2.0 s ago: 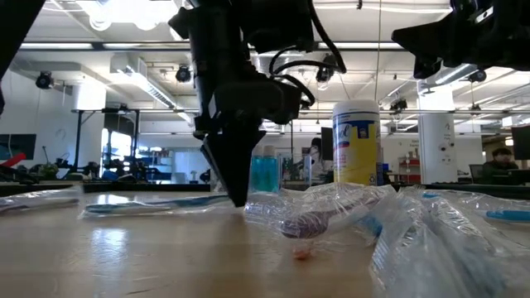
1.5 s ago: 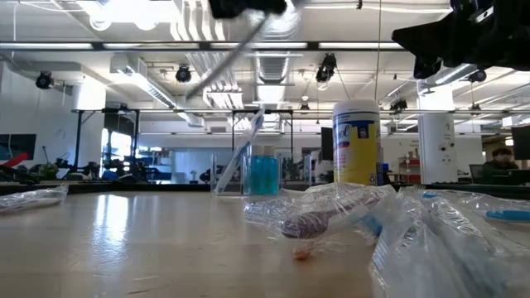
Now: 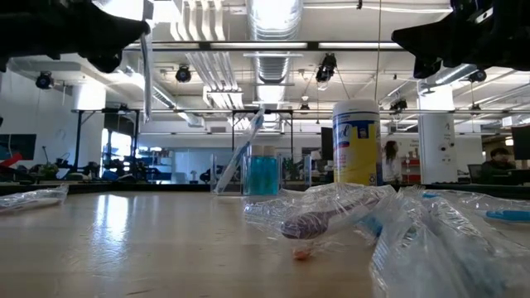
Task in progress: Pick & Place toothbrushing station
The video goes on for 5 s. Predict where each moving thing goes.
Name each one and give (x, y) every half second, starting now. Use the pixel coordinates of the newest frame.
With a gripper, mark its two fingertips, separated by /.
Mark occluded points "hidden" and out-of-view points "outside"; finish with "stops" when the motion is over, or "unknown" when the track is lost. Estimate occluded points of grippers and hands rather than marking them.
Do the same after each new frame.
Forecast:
wrapped blue toothbrush: (147, 58) (161, 41) (174, 24) (207, 35) (244, 86) (238, 127) (232, 149) stops
robot's left gripper: (153, 38)/(152, 38) (153, 57)/(153, 57) (163, 17)/(163, 17) outside (254, 78)/(255, 78) (247, 112)/(247, 112) (242, 129)/(243, 129) (244, 132)/(245, 132) (242, 135)/(245, 135) (240, 117)/(248, 116) (211, 38)/(214, 32)
robot's right gripper: (391, 36)/(391, 36) (391, 35)/(391, 36) (391, 33)/(391, 34) (393, 45)/(393, 45) stops

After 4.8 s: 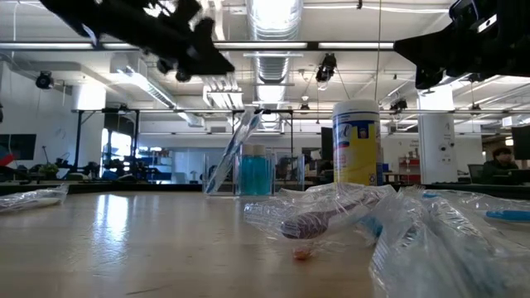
wrapped purple toothbrush: (325, 214) (325, 214) (325, 214) (325, 214) (325, 214) (325, 214) (325, 214) (325, 214) (325, 214) (325, 214) (290, 214)
plastic-wrapped teal toothbrush: (469, 247) (469, 247) (469, 247) (469, 247) (469, 247) (469, 247) (469, 247) (469, 247) (469, 247) (469, 247) (484, 248)
robot's left gripper: (227, 71)/(235, 68) (184, 9)/(184, 7) (175, 51)/(175, 51) (164, 49)/(164, 49) (140, 64)/(140, 64) (122, 39)/(122, 39) (126, 53)/(124, 52) stops
robot's right gripper: (393, 46)/(393, 46) (393, 46)/(393, 47) (393, 46)/(393, 47) (393, 56)/(393, 56) (391, 63)/(391, 63) (384, 64)/(384, 64) (435, 127)/(435, 127) (488, 138)/(485, 144) (501, 209)/(497, 199) (509, 236)/(501, 227) (501, 234)/(500, 233)

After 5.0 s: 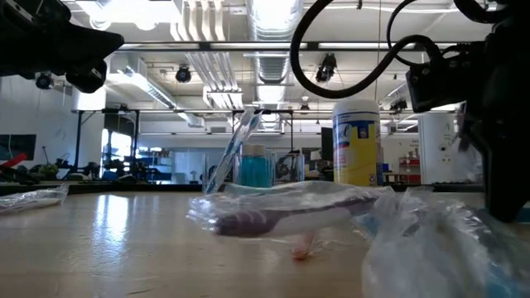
wrapped light blue toothbrush: (492, 212) (451, 110) (440, 22) (445, 32) (445, 34) (431, 20) (361, 3) (295, 18) (280, 80) (278, 121) (277, 143)
wrapped purple toothbrush: (290, 214) (303, 230) stops
robot's left gripper: (125, 52)/(123, 51) (125, 53)/(123, 52) (128, 51)/(127, 50) (128, 50)/(128, 50) (128, 52)/(128, 52) (132, 61)/(132, 60) (135, 66)/(135, 65) (135, 67)/(135, 66) stops
robot's right gripper: (501, 234)/(500, 233) (421, 94)/(420, 94) outside outside (446, 9)/(446, 9) outside outside outside (280, 69)/(280, 70) (280, 113)/(280, 113) (276, 132)/(276, 132)

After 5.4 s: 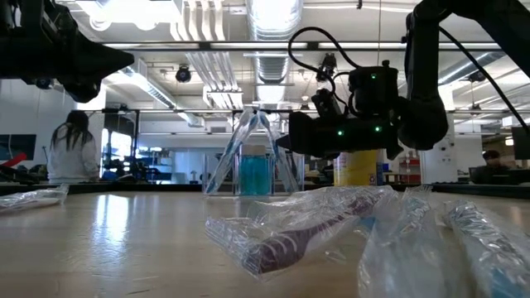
robot's left gripper: (135, 72)/(135, 71) (135, 73)/(135, 72) (135, 75)/(134, 74) (135, 75)/(135, 74) (135, 75)/(135, 74) (135, 74)/(135, 73) (135, 74)/(135, 73) (135, 74)/(135, 74) (136, 77)/(136, 76) (147, 68)/(147, 68) (242, 53)/(243, 52)
robot's right gripper: (276, 146)/(276, 146) (274, 146)/(276, 147) (286, 115)/(291, 117) (357, 37)/(356, 40) outside (421, 32)/(421, 32) (417, 65)/(416, 66) (417, 54)/(417, 55) stops

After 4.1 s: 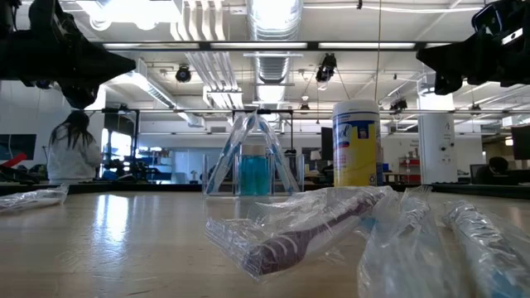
wrapped purple toothbrush: (303, 230) (303, 230) (303, 230) (303, 231) (303, 238) (301, 243) (291, 240) (290, 241) (290, 247) (318, 250) (314, 249)
wrapped blue-bristled toothbrush: (348, 213) (348, 213) (348, 213) (349, 213) (353, 213) (359, 213) (369, 212) (369, 212) (370, 211) (374, 207) (374, 207)
robot's left gripper: (136, 77)/(136, 76) (159, 63)/(159, 63) (257, 68)/(259, 66) (323, 119)/(339, 114) (339, 184)/(358, 186) (349, 197)/(367, 199) (383, 175)/(401, 176) (365, 175)/(385, 173) (356, 205)/(375, 205) (359, 185)/(377, 185) (363, 190)/(384, 188)
robot's right gripper: (417, 54)/(417, 55) (417, 53)/(417, 54) (417, 58)/(417, 58) (417, 60)/(416, 60) (417, 51)/(417, 51) (418, 44)/(418, 44) stops

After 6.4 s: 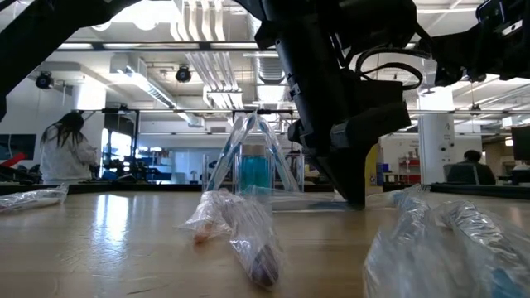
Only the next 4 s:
wrapped blue-bristled toothbrush: (341, 202) (344, 139) (222, 7) (142, 25) (120, 50) (134, 19) (187, 35) (235, 95) (227, 125)
robot's left gripper: (356, 218)/(358, 219) (364, 115)/(364, 115) outside (153, 5)/(153, 5) (127, 33)/(127, 33) (127, 6)/(127, 6) (195, 30)/(195, 30) (245, 72)/(245, 72) (235, 102)/(235, 102)
robot's right gripper: (418, 44)/(418, 44) (418, 44)/(418, 44) (418, 45)/(418, 45) (418, 45)/(418, 45) (418, 46)/(417, 46) (417, 50)/(417, 50) (417, 50)/(417, 50) (416, 54)/(416, 54) (416, 56)/(416, 56)

